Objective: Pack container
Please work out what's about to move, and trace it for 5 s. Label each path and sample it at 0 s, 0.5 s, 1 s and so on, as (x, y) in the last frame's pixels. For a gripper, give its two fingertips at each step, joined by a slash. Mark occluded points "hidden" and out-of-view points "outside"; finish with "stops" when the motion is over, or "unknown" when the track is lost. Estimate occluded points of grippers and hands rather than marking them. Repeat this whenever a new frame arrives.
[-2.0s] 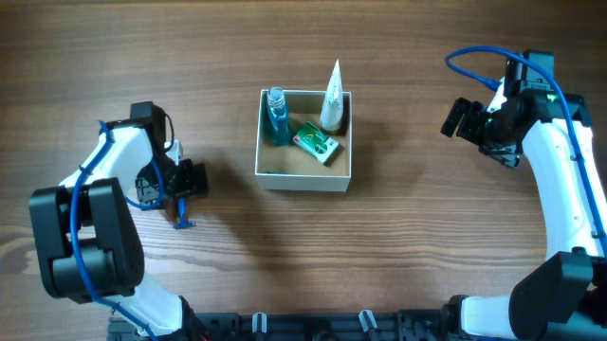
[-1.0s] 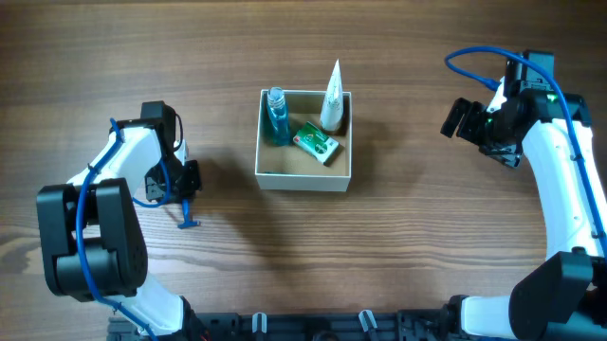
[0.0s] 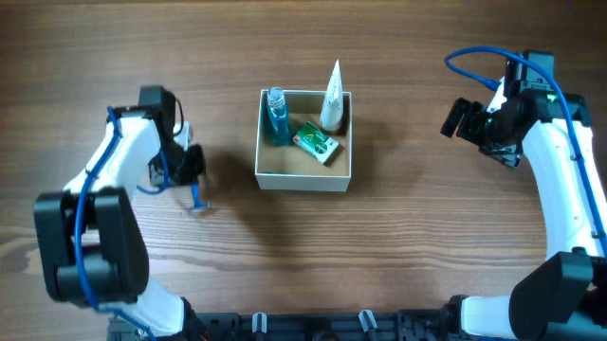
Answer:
blue razor: (194, 186) hidden hidden hidden (301, 161) stops
blue and white toothbrush: hidden (115, 172) (115, 172) (115, 172) (115, 172) (115, 172) (115, 172) (119, 172) (122, 172) (143, 156) (164, 139)
robot's left gripper: (196, 182)/(197, 182) (275, 123)/(276, 124) (310, 150)/(310, 151) (290, 128)/(314, 166) (114, 112)/(171, 111) (94, 156)/(137, 140) (105, 160)/(146, 147) (114, 159)/(137, 152) (124, 159)/(129, 157) (126, 158)/(127, 158) (160, 127)/(161, 127)

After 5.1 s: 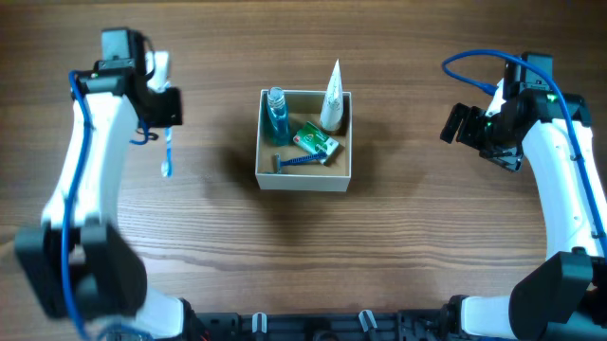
blue and white toothbrush: (168, 135) (250, 140) (296, 159) (305, 165) stops
robot's left gripper: (171, 113)/(171, 113) (272, 127)/(272, 128) (312, 149)/(313, 150) (325, 150)/(326, 153) (317, 125)/(328, 172) (198, 80)/(247, 95) (153, 94)/(204, 91) (129, 158)/(190, 161) (125, 187)/(188, 192) (132, 203)/(193, 207) (133, 204)/(194, 208)
robot's right gripper: (444, 134)/(488, 155) (444, 135)/(488, 155) (444, 135)/(488, 155) (444, 135)/(488, 155) (444, 135)/(488, 154) (417, 93)/(464, 99) (420, 79)/(471, 83) (446, 155)/(501, 160) (445, 185)/(498, 189) (442, 185)/(495, 188) (429, 182)/(484, 171)

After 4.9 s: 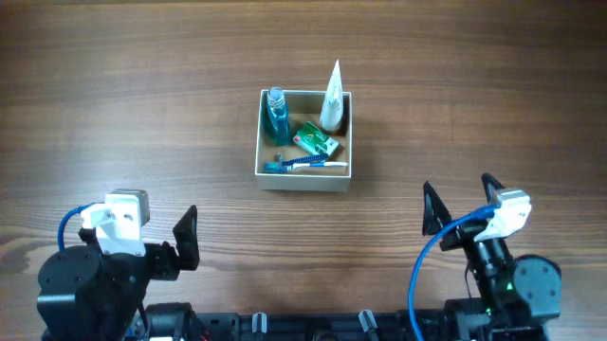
robot's left gripper: (133, 204)/(194, 208) (133, 204)/(194, 208) (133, 204)/(194, 208) (133, 204)/(194, 208) (134, 208)/(195, 212) (148, 216)/(204, 221) (151, 174)/(206, 180) (155, 180)/(206, 182) stops
robot's right gripper: (428, 183)/(482, 174) (424, 174)/(480, 161) (416, 181)/(467, 169) stops

